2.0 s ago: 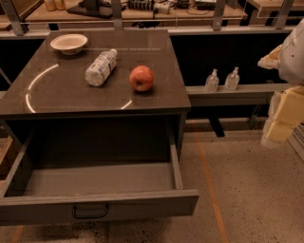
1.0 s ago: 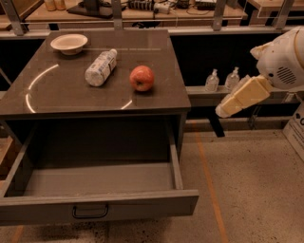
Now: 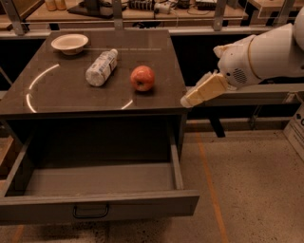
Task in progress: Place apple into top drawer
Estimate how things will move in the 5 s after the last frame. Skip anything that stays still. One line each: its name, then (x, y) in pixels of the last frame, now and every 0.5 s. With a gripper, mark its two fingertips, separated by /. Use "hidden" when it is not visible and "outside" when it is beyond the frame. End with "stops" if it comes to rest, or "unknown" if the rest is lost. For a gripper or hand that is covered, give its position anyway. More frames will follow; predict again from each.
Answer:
red apple: (142, 78) (142, 78) (142, 78) (142, 78) (140, 79) (138, 77) (137, 77) (132, 91) (125, 112) (120, 131) (119, 151)
robot gripper: (183, 103)/(215, 50) (159, 98)/(190, 50) (140, 94)/(171, 51) (131, 96)/(160, 56) (128, 93)/(147, 63) (128, 87)/(138, 66) (126, 90)/(136, 65) (121, 107)/(131, 77) (114, 129)/(123, 98) (110, 148)/(117, 116) (110, 168)/(116, 137)

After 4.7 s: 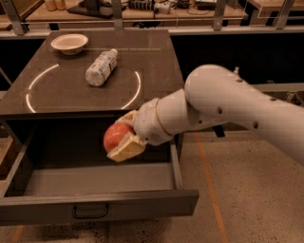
red apple: (119, 138) (119, 157) (119, 167) (119, 171) (119, 176) (122, 174) (126, 178) (130, 171) (133, 164) (138, 157) (148, 158)
robot gripper: (109, 156)/(116, 123) (110, 174)/(116, 144) (111, 183)/(117, 154) (111, 187)/(117, 158) (112, 191)/(117, 163) (116, 190)/(123, 158) (123, 195)/(134, 149) (130, 177)/(135, 155) (136, 166)/(140, 145) (140, 162)/(147, 132) (147, 146)/(153, 126)

